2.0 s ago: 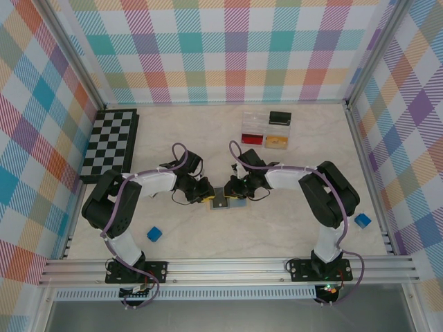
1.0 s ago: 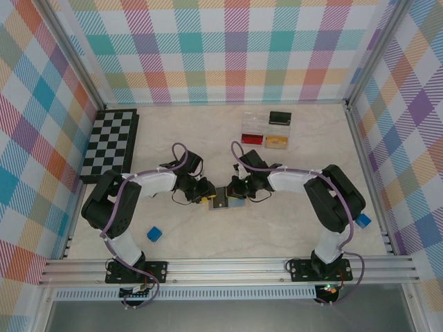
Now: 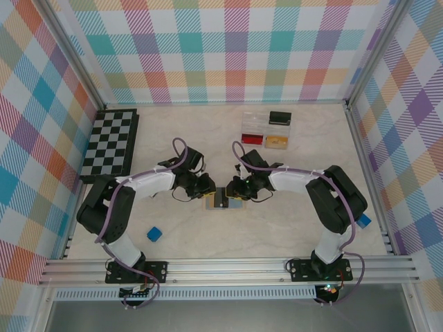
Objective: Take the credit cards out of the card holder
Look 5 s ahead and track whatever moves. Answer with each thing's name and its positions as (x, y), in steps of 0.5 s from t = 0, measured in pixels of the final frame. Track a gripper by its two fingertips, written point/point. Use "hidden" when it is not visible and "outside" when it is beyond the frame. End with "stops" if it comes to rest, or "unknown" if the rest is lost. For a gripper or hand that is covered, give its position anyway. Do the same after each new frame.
black credit card: (221, 197) (221, 197) (223, 197) (227, 195) (231, 193) (232, 192) (230, 186) (231, 179) (231, 177) (240, 162) (255, 138)
robot's left gripper: (212, 193)/(215, 192) (210, 197)/(212, 196) (210, 197)/(212, 196) (212, 196)/(216, 194) (213, 193)/(220, 189) (218, 194)/(228, 185) (225, 189)/(232, 178) (231, 178)/(231, 178) (231, 175)/(231, 175) (230, 174)/(230, 174) (215, 175)/(225, 163)
robot's right gripper: (227, 195)/(231, 197) (225, 196)/(228, 197) (226, 195)/(226, 195) (236, 193)/(236, 193) (237, 190)/(237, 190) (238, 189)/(238, 189) (237, 183)/(237, 183) (238, 178)/(238, 179) (235, 175)/(237, 178) (234, 175)/(235, 177) (243, 153)/(243, 153)

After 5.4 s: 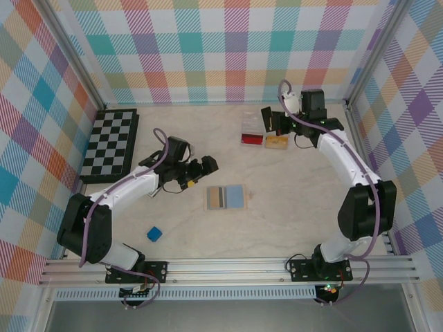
black credit card: (267, 119) (276, 113) (279, 110) (279, 113) (280, 119) (280, 124) (280, 125) (281, 125) hidden (281, 125) (281, 125)
robot's left gripper: (197, 180)/(215, 169) (198, 183)/(217, 173) (201, 184)/(220, 173) (201, 185)/(220, 175) (202, 185)/(221, 175) (202, 186)/(221, 176) (203, 186)/(221, 177) (203, 187)/(222, 177) (196, 184)/(216, 175) (187, 194)/(207, 185) (179, 199)/(198, 186)
robot's right gripper: (271, 121)/(271, 121) (280, 111)/(280, 111) (286, 114)/(286, 114) (286, 113)/(286, 113) (287, 117)/(287, 117) (286, 124)/(286, 124) (285, 124)/(285, 123) (284, 123)/(286, 119) (274, 126)/(281, 119) (248, 168)/(259, 165) (218, 198)/(230, 195)

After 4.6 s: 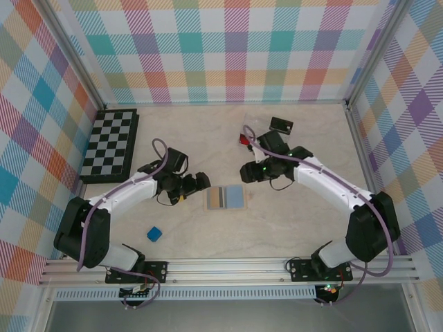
robot's left gripper: (186, 196)/(206, 187) (178, 199)/(196, 186) (179, 199)/(198, 185) (196, 196)/(207, 188) (207, 200)/(212, 196) (209, 202)/(213, 199) (209, 201)/(214, 198) (210, 202)/(214, 199) (214, 200)/(218, 198) (212, 200)/(216, 198) (208, 201)/(212, 199)
robot's right gripper: (243, 176)/(255, 173) (216, 201)/(229, 198) (219, 202)/(228, 200) (221, 201)/(227, 200) (222, 201)/(227, 201) stops

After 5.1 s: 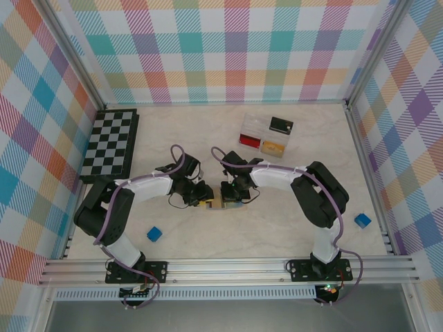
gold credit card: (217, 197) (217, 197) (218, 197) (225, 197) (234, 197) (235, 197) (235, 197) (234, 197) (233, 197) (232, 197) (227, 195)
robot's left gripper: (208, 202)/(213, 200) (211, 200)/(216, 198) (213, 201)/(215, 200) (224, 197)/(231, 192) (224, 192)/(234, 187) (221, 192)/(225, 190) (223, 195)/(226, 193) stops
robot's right gripper: (225, 202)/(226, 202) (225, 202)/(226, 202) (225, 197)/(232, 197) (240, 182)/(261, 185) (244, 183)/(266, 185) (236, 190)/(241, 191) (237, 196)/(241, 196) stops

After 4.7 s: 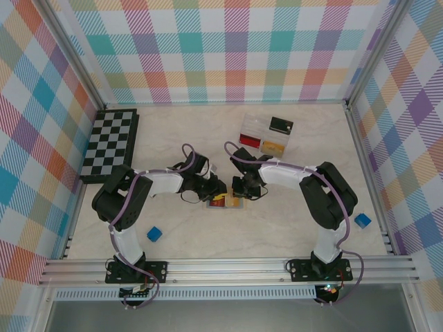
gold credit card: (232, 196) (224, 194) (216, 192) (214, 183) (216, 170) (218, 158) (244, 148) (261, 141) (266, 139) (270, 142) (272, 147)
robot's left gripper: (225, 196)/(228, 194) (224, 194)/(224, 194) (214, 192)/(214, 192) (208, 173)/(208, 173) (211, 157)/(211, 157) (210, 160)/(210, 160) (172, 170)/(192, 162) (156, 175)/(180, 167) (154, 175)/(179, 168) stops
robot's right gripper: (237, 197)/(239, 197) (237, 196)/(239, 197) (236, 196)/(239, 196) (225, 171)/(237, 175) (221, 161)/(227, 166) (224, 162)/(224, 162) (249, 152)/(249, 152) (272, 144)/(272, 144) (274, 142)/(274, 142) (279, 144)/(279, 144) (278, 146)/(278, 145)

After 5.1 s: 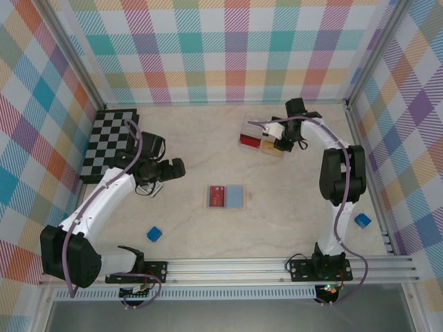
robot's left gripper: (154, 177)/(179, 171) (156, 177)/(181, 171) (170, 182)/(192, 174) (194, 192)/(212, 185) (205, 195)/(213, 191) (208, 197)/(212, 194) (209, 196)/(212, 195) (209, 196)/(210, 195) (209, 196)/(210, 196) (206, 197)/(209, 196) (204, 198)/(207, 197)
robot's right gripper: (277, 146)/(278, 143) (278, 139)/(280, 135) (273, 143)/(279, 141) (232, 178)/(240, 179) (225, 191)/(229, 193) (224, 195)/(227, 196) stops

